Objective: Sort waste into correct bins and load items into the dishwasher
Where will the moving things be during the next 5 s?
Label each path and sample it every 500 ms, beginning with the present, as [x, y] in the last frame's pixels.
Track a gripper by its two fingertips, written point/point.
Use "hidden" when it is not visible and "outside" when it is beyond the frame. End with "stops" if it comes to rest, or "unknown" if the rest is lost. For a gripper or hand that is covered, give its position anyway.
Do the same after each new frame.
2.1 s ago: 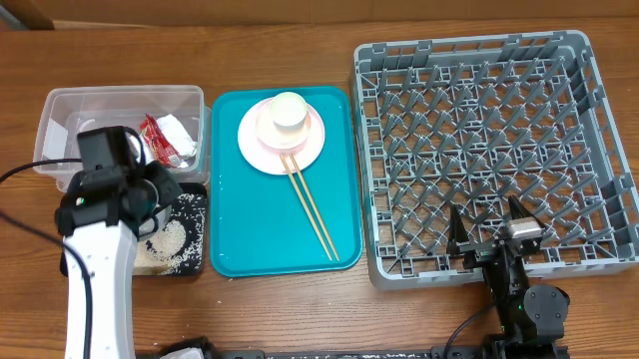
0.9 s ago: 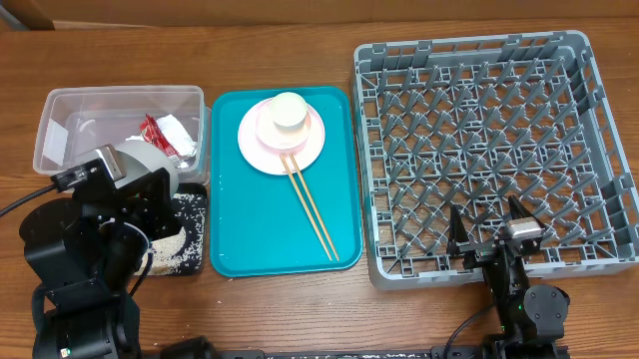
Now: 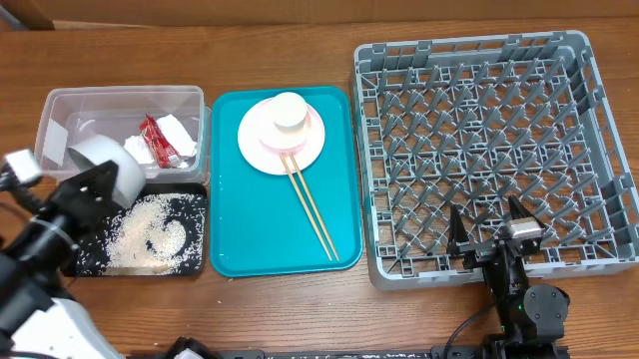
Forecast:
grey bowl: [108, 171] [112, 178] [115, 176] [178, 176] [240, 207] [251, 210] stops
robot's left gripper: [113, 164]/[113, 164] [103, 177]/[103, 177] [109, 175]/[109, 175] [174, 170]/[174, 170] [254, 200]/[254, 200] [279, 204]/[279, 204] [274, 213]/[287, 211] [260, 172]/[300, 169] [232, 133]/[286, 128] [178, 128]/[233, 119] [177, 128]/[231, 119]

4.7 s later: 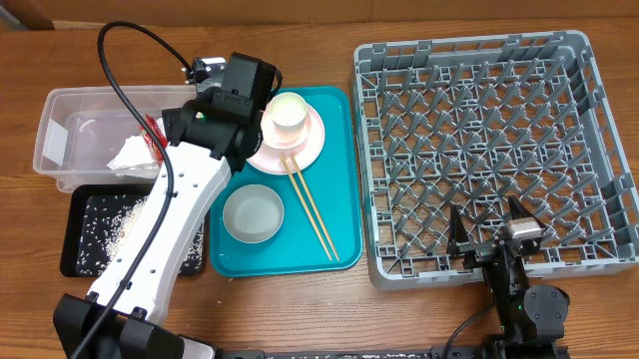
robot's right gripper: [453, 207]/[508, 197] [441, 213]/[493, 197] [418, 233]/[461, 204] [449, 207]/[497, 180] [388, 133]/[412, 118] [291, 183]/[317, 174] [299, 187]/[311, 185] [293, 194]/[305, 189] [295, 196]/[305, 192] [296, 199]/[305, 196] [298, 204]/[302, 202]

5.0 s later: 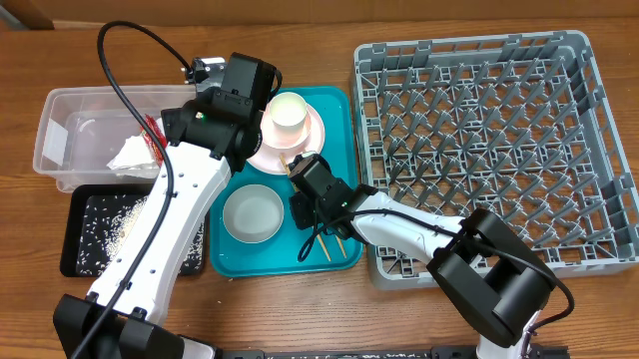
wooden chopstick: [306, 207] [355, 177] [405, 147] [417, 143] [405, 157] [397, 166] stops
wooden chopstick: [323, 204] [333, 202] [343, 199] stops
robot's right gripper: [298, 204]/[302, 202] [288, 195]/[288, 195] [398, 126]/[399, 126] [414, 134]/[428, 133] [388, 135]/[406, 135] [295, 177]/[334, 165] [319, 184]/[346, 182] [322, 188]/[348, 188] [328, 187]/[349, 187] [331, 186]/[352, 185] [332, 189]/[348, 189]

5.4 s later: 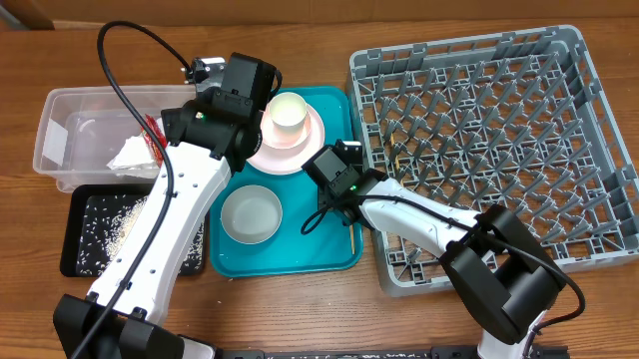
wooden chopstick: [347, 198] [347, 198] [346, 198] [343, 198] [339, 198] [332, 190] [373, 171] [415, 157] [435, 165] [441, 180] [441, 181]
robot's right gripper: [332, 191]/[348, 191] [334, 191]/[349, 191] [334, 188]/[353, 188] [333, 190]/[346, 190] [336, 191]/[341, 191] [335, 189]/[335, 189] [363, 141]/[364, 141] [426, 143]/[426, 143] [426, 143]/[433, 142] [419, 145]/[429, 144] [389, 154]/[398, 153]

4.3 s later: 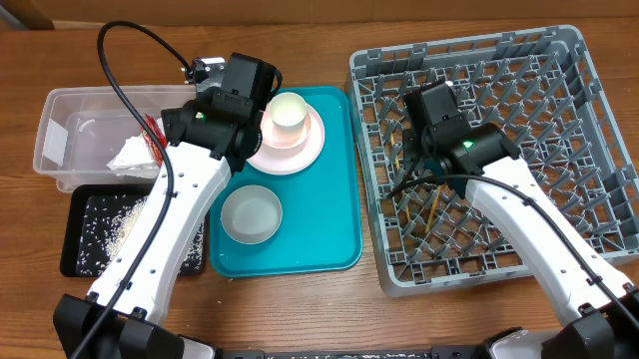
robot's right gripper: [424, 143]/[432, 143] [403, 148]/[412, 148] [381, 172]/[391, 172] [367, 177]/[376, 176] [367, 182]/[376, 181] [370, 181]/[375, 180] [371, 186]/[376, 185] [372, 178]/[373, 178] [367, 179]/[374, 179] [367, 189]/[372, 189] [366, 188]/[371, 188]

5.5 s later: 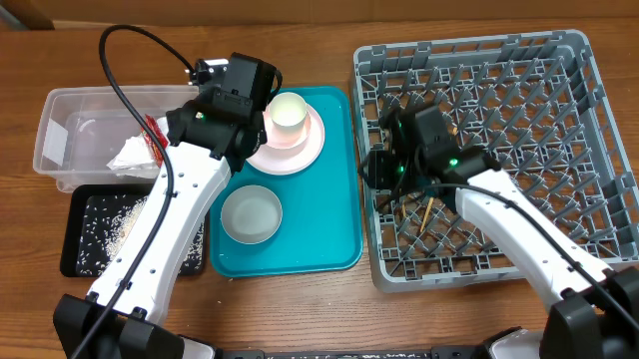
grey bowl: [252, 214] [252, 214] [252, 214] [252, 214] [252, 214] [252, 214] [253, 220] [257, 222] [271, 219] stops
robot's left gripper: [183, 130]/[238, 121] [197, 133]/[252, 124] [188, 123]/[242, 112] [98, 157]/[147, 128] [104, 162]/[151, 131] stops
robot's right gripper: [360, 171]/[373, 171] [322, 171]/[336, 168] [283, 208]/[298, 199] [231, 233]/[247, 218] [227, 252]/[241, 231] [236, 257]/[247, 239] [240, 260]/[251, 242] [246, 252]/[254, 239] [252, 244]/[252, 243] [253, 243]/[253, 242] [257, 240]/[257, 240]

